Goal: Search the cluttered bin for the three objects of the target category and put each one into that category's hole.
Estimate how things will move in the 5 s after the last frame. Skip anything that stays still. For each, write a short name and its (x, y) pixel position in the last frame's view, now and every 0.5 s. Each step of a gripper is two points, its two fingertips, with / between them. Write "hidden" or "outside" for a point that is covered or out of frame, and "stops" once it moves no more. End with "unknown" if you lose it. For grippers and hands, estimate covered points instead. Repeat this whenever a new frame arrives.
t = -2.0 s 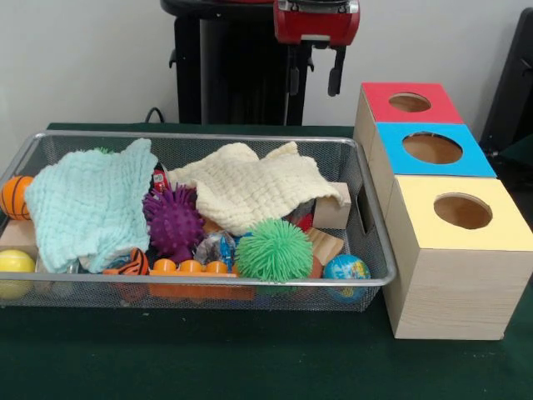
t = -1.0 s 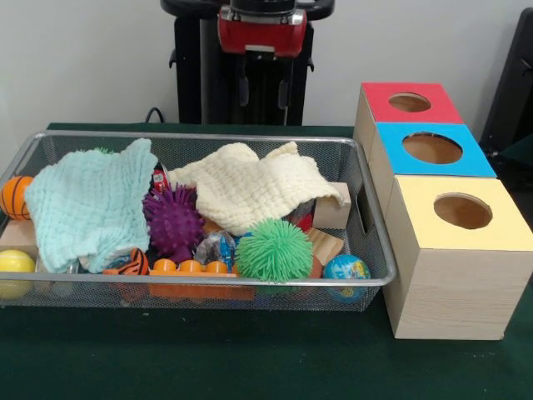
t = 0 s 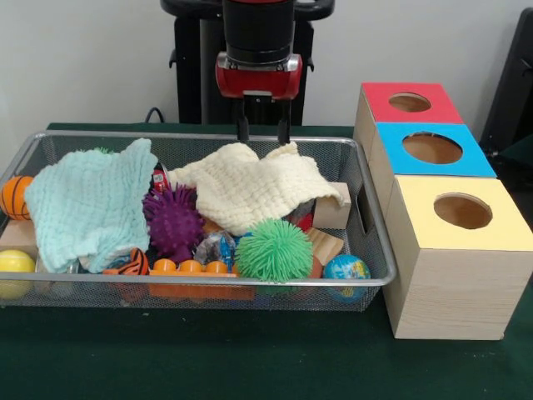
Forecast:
gripper: (275, 144)/(245, 143) (274, 160)/(244, 160) (266, 180)/(236, 180) (252, 194)/(222, 194) (240, 203)/(210, 203) (250, 225)/(220, 225) (250, 237)/(221, 238) (234, 236)/(204, 237) (227, 237)/(196, 239) (216, 249)/(183, 249) (210, 257)/(175, 258)

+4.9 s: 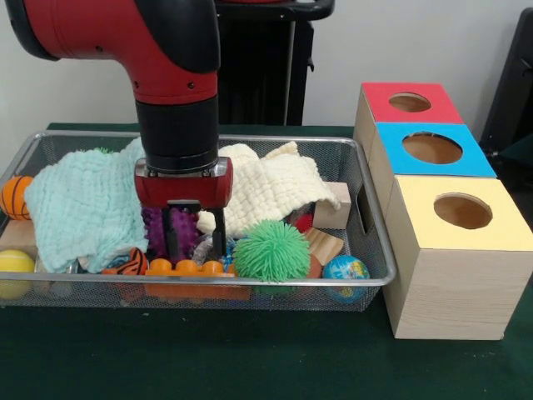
green spiky ball: (272, 252) (272, 252) (272, 252) (268, 253) (264, 253) (264, 251) (266, 250) (267, 250) (268, 250) (262, 248) (250, 244)
gripper: (209, 258)/(175, 258) (226, 249)/(191, 250) (256, 243)/(222, 246) (251, 249)/(218, 251) (236, 249)/(203, 250) (237, 244)/(204, 246) (244, 242)/(212, 243) (250, 244)/(218, 246) (249, 246)/(217, 247) (245, 249)/(213, 250) (222, 254)/(191, 255)

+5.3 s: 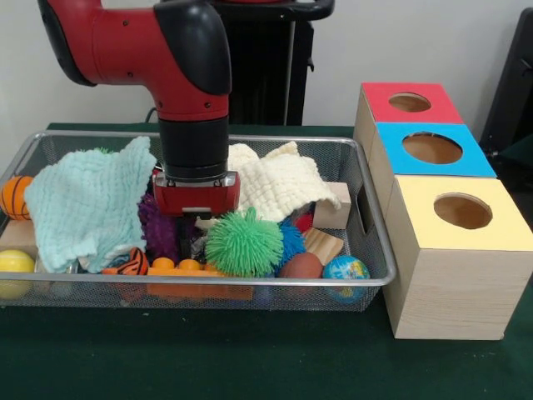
green spiky ball: (244, 244) (248, 244) (249, 245) (249, 245) (249, 245) (251, 243) (240, 241) (225, 240) stops
gripper: (218, 263)/(187, 263) (221, 274)/(190, 275) (222, 277)/(191, 277) (220, 278)/(190, 278) (210, 279)/(210, 279) (215, 266)/(215, 266) (239, 206)/(239, 206) (258, 197)/(258, 197) (255, 208)/(255, 208) (247, 238)/(247, 238) (239, 251)/(239, 251)

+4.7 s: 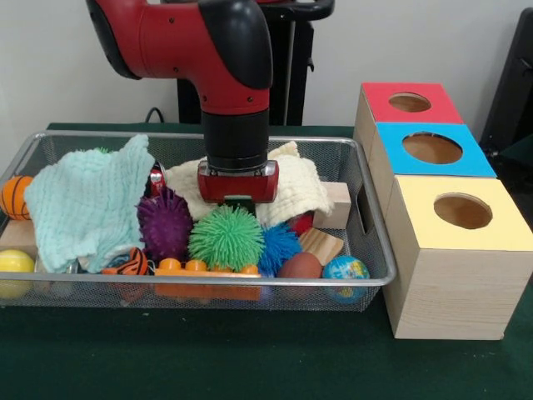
green spiky ball: (227, 239) (225, 240) (224, 241) (215, 240) (214, 239) (215, 239) (217, 242) (211, 242) (208, 242) stops
gripper: (243, 246)/(243, 246) (240, 251)/(240, 251) (239, 254)/(239, 254) (231, 233)/(231, 233) (203, 204)/(203, 204) (203, 220)/(203, 220) (205, 232)/(205, 232) (190, 236)/(190, 236) (183, 234)/(183, 234) (169, 234)/(169, 234) (137, 240)/(137, 240)

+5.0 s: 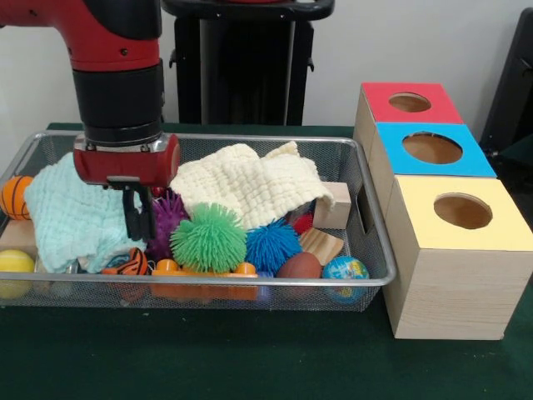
green spiky ball: (208, 238) (208, 238) (208, 238) (208, 238) (213, 239) (222, 239) (237, 241) (258, 239) (265, 239) (274, 241) (286, 242)
orange toy brick: (204, 280) (204, 280) (204, 280) (204, 280) (205, 280) (208, 280) (218, 280) (236, 281) (240, 281) (240, 280) (234, 281)
blue spiky ball: (273, 246) (273, 246) (273, 246) (273, 246) (273, 246) (275, 245) (278, 244) (282, 242) (283, 242) (275, 243) (263, 246)
gripper: (137, 240)/(137, 240) (122, 244)/(122, 244) (125, 252)/(125, 252) (146, 262)/(146, 262) (167, 255)/(167, 255) (180, 255)/(180, 255) (200, 260)/(200, 260) (233, 267)/(233, 267) (235, 266)/(235, 266) (248, 261)/(248, 261) (286, 260)/(286, 260)

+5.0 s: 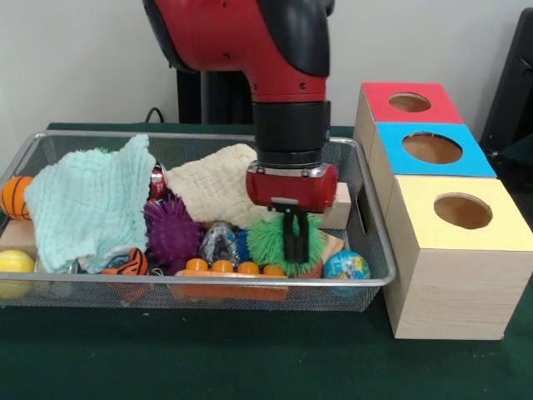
green spiky ball: (286, 242) (297, 239) (301, 239) (301, 240) (304, 245) (298, 247) stops
gripper: (286, 260)/(286, 260) (335, 260)/(335, 260) (338, 262)/(338, 262) (344, 253)/(344, 253) (392, 202)/(392, 202) (366, 187)/(366, 187) (330, 167)/(330, 167) (280, 175)/(280, 175) (233, 200)/(233, 200) (227, 214)/(227, 214) (225, 236)/(225, 236)

